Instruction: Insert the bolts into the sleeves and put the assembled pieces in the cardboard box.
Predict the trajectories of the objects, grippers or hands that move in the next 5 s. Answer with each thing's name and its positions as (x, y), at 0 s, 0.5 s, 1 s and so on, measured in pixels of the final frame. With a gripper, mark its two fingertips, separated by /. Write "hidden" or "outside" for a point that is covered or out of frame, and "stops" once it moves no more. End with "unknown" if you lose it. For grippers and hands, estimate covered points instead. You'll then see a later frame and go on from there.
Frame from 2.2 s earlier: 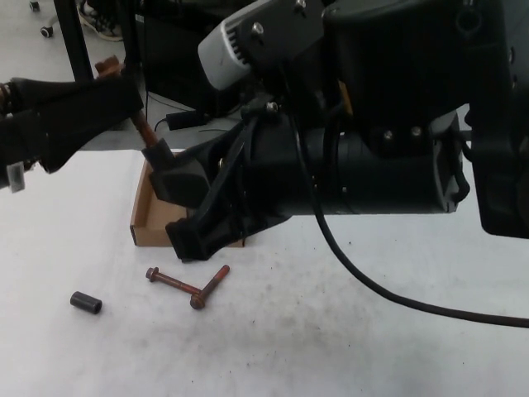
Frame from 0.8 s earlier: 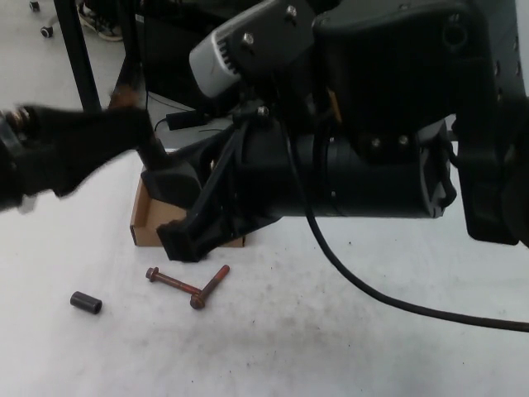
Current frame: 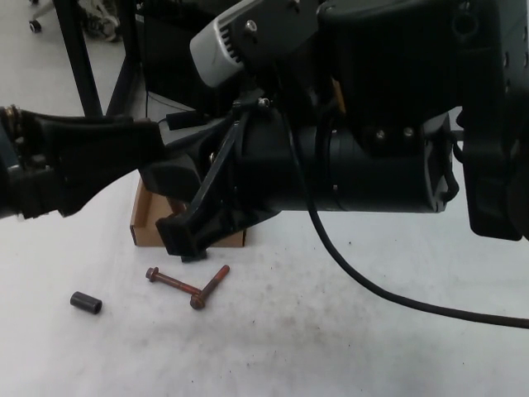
rusty flange bolt: (163, 169) (171, 178) (197, 167) hidden hidden (169, 211) stops
black sleeve: (160, 161) (164, 165) (193, 158) hidden hidden (166, 206) stops
left gripper: (160, 143)/(153, 132) (110, 77)/(103, 65) (19, 132)/(12, 116) outside outside (5, 275)/(0, 257) (5, 289)/(0, 270) (9, 299)/(2, 280) (9, 299)/(2, 280) (9, 299)/(2, 280) outside
right gripper: (145, 179)/(152, 164) (155, 186)/(162, 170) (187, 170)/(196, 161) (169, 211)/(184, 204) (164, 203)/(191, 196) (164, 193)/(200, 192) (184, 177)/(219, 207) (265, 231)/(294, 235) (351, 328)/(370, 305) (325, 336)/(332, 306) (237, 321)/(230, 293)

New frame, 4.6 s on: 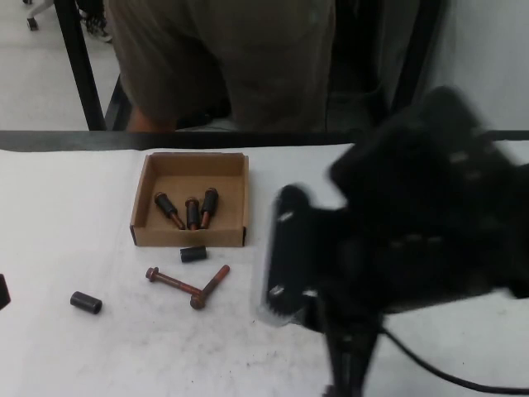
rusty flange bolt: (210, 287) hidden (210, 287) hidden hidden hidden hidden (229, 202) (285, 243) (325, 283) (326, 290)
left gripper: (9, 299)/(2, 280) outside outside outside outside outside outside outside (7, 294)/(10, 259) (48, 276)/(47, 249) (71, 255)/(55, 239)
right gripper: (310, 325)/(312, 296) (218, 320)/(209, 293) (224, 297)/(211, 275) (223, 300)/(208, 278) (222, 302)/(205, 281) (220, 299)/(206, 282) (222, 298)/(213, 285) (215, 230)/(215, 214) (275, 252)/(280, 236) (317, 292)/(323, 275) (318, 299)/(324, 281)

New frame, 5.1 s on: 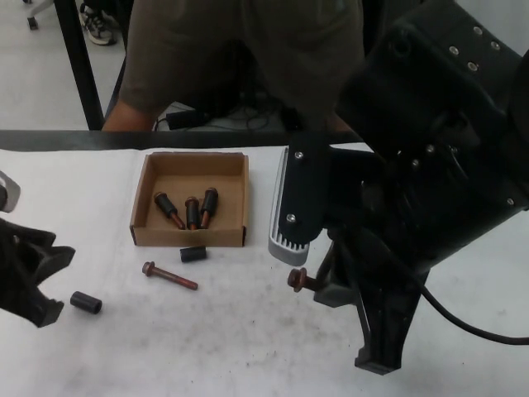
rusty flange bolt: (326, 290) (305, 267) (303, 265) (309, 281) (313, 296) (314, 299) (306, 290) (305, 290) (305, 289) (309, 285) (293, 207)
left gripper: (74, 251)/(55, 237) (55, 227)/(45, 201) (78, 281)/(74, 253) (69, 292)/(70, 264) (81, 302)/(85, 276) (88, 309)/(91, 283) (84, 317)/(90, 290) (87, 321)/(94, 296) (84, 319)/(91, 302) (156, 266)/(162, 250) (184, 241)/(187, 223)
right gripper: (317, 299)/(323, 281) (295, 275)/(301, 258) (293, 273)/(298, 256) (299, 290)/(305, 273) (303, 305)/(309, 287) (304, 308)/(310, 290) (296, 298)/(302, 281) (295, 298)/(301, 281) (295, 298)/(301, 280) (298, 293)/(304, 276) (280, 212)/(285, 197)

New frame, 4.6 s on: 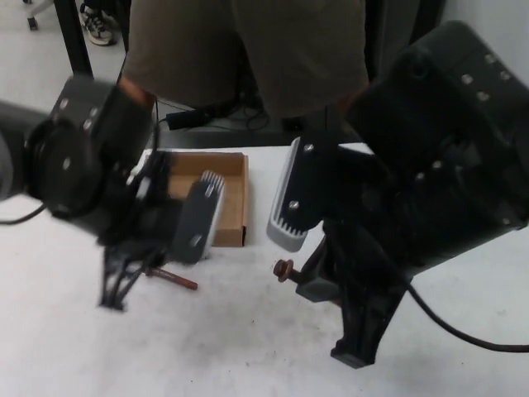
rusty flange bolt: (310, 284) (289, 187) (268, 91) (227, 65) (212, 65) (204, 65) (195, 66) (190, 71) (186, 79) (182, 86) (176, 112)
black sleeve: hidden hidden (184, 211) (206, 215) (198, 179) (193, 157) (189, 152) (185, 146) (182, 140) (179, 134) (174, 137)
left gripper: (174, 253)/(180, 237) (187, 237)/(189, 220) (199, 222)/(198, 203) (226, 219)/(224, 199) (218, 182)/(211, 166) (212, 160)/(203, 146) (207, 153)/(199, 140) (203, 145)/(195, 133) (201, 139)/(193, 127) (199, 133)/(192, 122) (192, 137)/(185, 125)
right gripper: (299, 292)/(305, 275) (275, 192)/(280, 177) (250, 93)/(255, 80) (217, 63)/(221, 50) (201, 63)/(205, 49) (192, 62)/(196, 48) (183, 63)/(187, 49) (177, 69)/(181, 55) (173, 78)/(177, 64) (169, 86)/(173, 72) (141, 93)/(193, 110)

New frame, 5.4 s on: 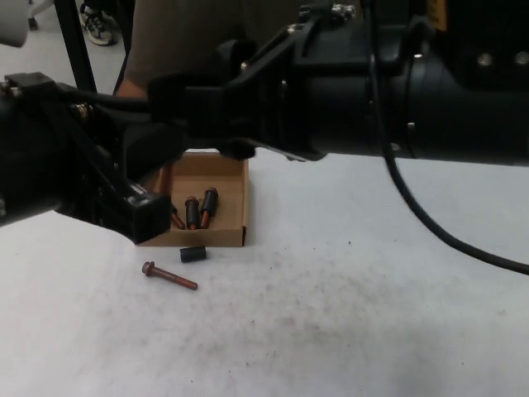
rusty flange bolt: (169, 211) (169, 211) (169, 211) (166, 211) (150, 211) (150, 211) (150, 211) (150, 211) (150, 211) hidden (150, 211)
black sleeve: (166, 206) (166, 206) (166, 206) (164, 206) (152, 205) (152, 205) (152, 205) (152, 205) (152, 205) hidden hidden
rusty flange bolt: (169, 146) (162, 124) (173, 153) (181, 192) (168, 204) (174, 203) (180, 203) hidden hidden hidden hidden
black sleeve: (170, 137) (164, 115) (174, 144) (182, 183) (168, 201) (174, 201) (181, 202) hidden hidden hidden hidden
bolt with black sleeve: (208, 208) (208, 208) (208, 208) (213, 207) (234, 207) (226, 208) (217, 208) hidden hidden hidden hidden
left gripper: (184, 139)/(179, 127) (174, 118)/(165, 110) (184, 143)/(173, 137) (198, 169)/(178, 160) (186, 164)/(164, 152) (118, 148)/(98, 136) outside outside outside outside outside
right gripper: (153, 101)/(207, 118) (304, 128)/(322, 121) (351, 136)/(360, 122) (356, 136)/(365, 122) (356, 136)/(365, 122) (363, 152)/(371, 136) (366, 163)/(374, 146) (299, 203)/(304, 183) (233, 243)/(234, 220) (198, 262)/(197, 238) (191, 263)/(189, 241)

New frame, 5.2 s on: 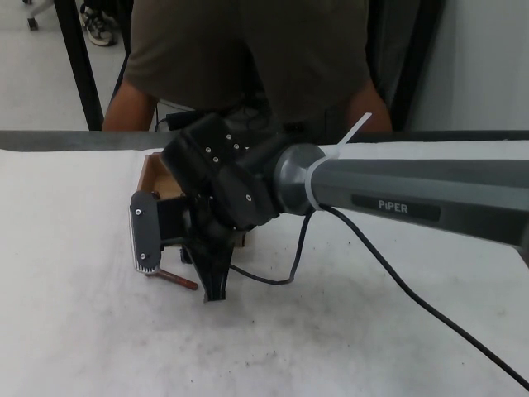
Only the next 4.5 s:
black sleeve: (193, 254) (193, 254) hidden hidden hidden hidden hidden (396, 294) (413, 328) (424, 348)
left gripper: outside outside outside outside outside outside outside (131, 245)/(125, 234) (142, 260)/(141, 244) (149, 270)/(151, 251)
right gripper: (190, 262)/(188, 241) (191, 268)/(188, 246) (193, 270)/(190, 250) (194, 271)/(192, 254) (196, 273)/(193, 258) (260, 284)/(261, 267) (323, 296)/(328, 276) (387, 307)/(395, 285) (404, 339)/(412, 318) (415, 359)/(422, 338)

